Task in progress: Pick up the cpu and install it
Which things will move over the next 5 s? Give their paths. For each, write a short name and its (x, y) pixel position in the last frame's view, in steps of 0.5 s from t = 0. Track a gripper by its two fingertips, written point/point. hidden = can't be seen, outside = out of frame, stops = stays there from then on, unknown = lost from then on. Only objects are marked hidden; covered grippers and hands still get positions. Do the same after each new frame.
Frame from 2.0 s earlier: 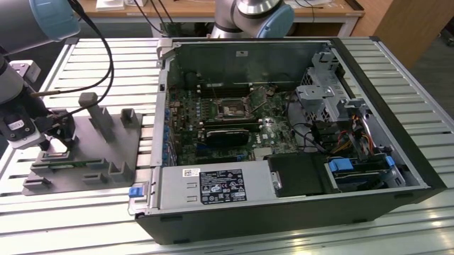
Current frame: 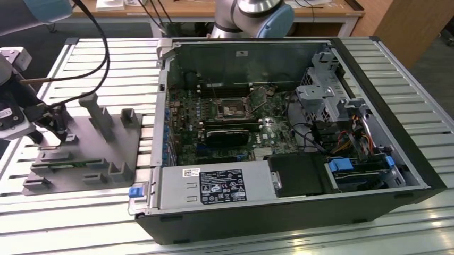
silver square CPU: (50, 140) (48, 138) (46, 135) (42, 132) (39, 129) (36, 126) (32, 121) (28, 118) (23, 113) (19, 108) (13, 103)
gripper: (66, 142)/(45, 144) (64, 139)/(42, 141) (61, 137)/(39, 139) (59, 135)/(37, 136) (57, 132)/(35, 134) (54, 129)/(31, 130) (51, 125)/(27, 127) (47, 121)/(23, 123) (43, 117)/(19, 118) (39, 111)/(14, 113) (35, 107)/(9, 109)

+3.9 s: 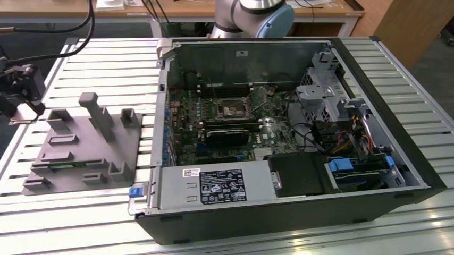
silver square CPU: (24, 113) (20, 109) (14, 104) (10, 100) (5, 94) (1, 87) hidden hidden hidden hidden (0, 70)
gripper: (44, 117)/(20, 119) (40, 112)/(14, 114) (36, 108)/(10, 110) (32, 103)/(5, 105) (27, 98)/outside (22, 92)/outside (16, 85)/outside (10, 78)/outside (8, 75)/outside (12, 75)/outside (16, 74)/outside

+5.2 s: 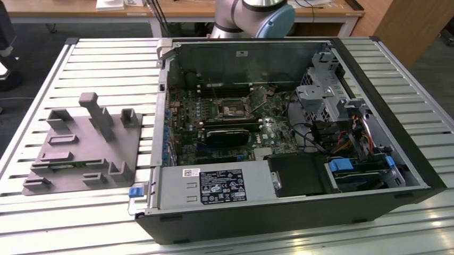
silver square CPU: (0, 70) (3, 69) (10, 69) (17, 69) (24, 69) (32, 69) (39, 68) (52, 68) (73, 67) (84, 67) (94, 66)
gripper: (16, 74)/outside (23, 74)/outside (32, 74)/(3, 75) (40, 74)/(11, 75) (46, 74)/(17, 75) (53, 73)/(24, 75) (60, 73)/(32, 75) (73, 73)/(45, 74) (94, 72)/(66, 74) (103, 72)/(76, 74) (112, 72)/(85, 73)

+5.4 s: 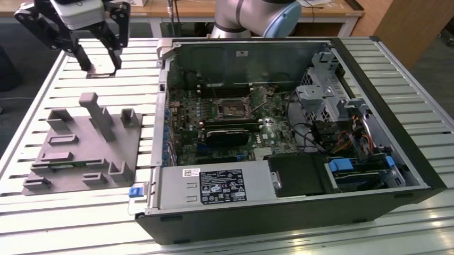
silver square CPU: (101, 66) (110, 66) (118, 66) (127, 66) (135, 66) (144, 65) (153, 65) (161, 64) (170, 63) (178, 62) (186, 61)
gripper: (119, 72)/(92, 73) (128, 72)/(101, 73) (136, 71)/(109, 73) (144, 71)/(118, 73) (151, 71)/(126, 72) (160, 70)/(134, 72) (168, 70)/(143, 71) (176, 69)/(151, 70) (185, 68)/(160, 69) (193, 66)/(168, 67) (200, 65)/(176, 66)

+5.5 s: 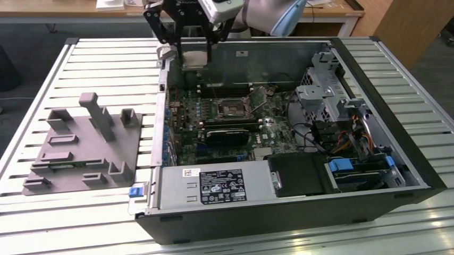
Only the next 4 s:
silver square CPU: (194, 59) (202, 57) (210, 56) (218, 54) (225, 52) (231, 51) (236, 51) stops
gripper: (208, 64)/(184, 65) (215, 62)/(192, 63) (222, 60)/(200, 61) (229, 58)/(207, 59) (236, 56)/(214, 57) (243, 55)/(221, 56) (246, 55)/(225, 56) stops

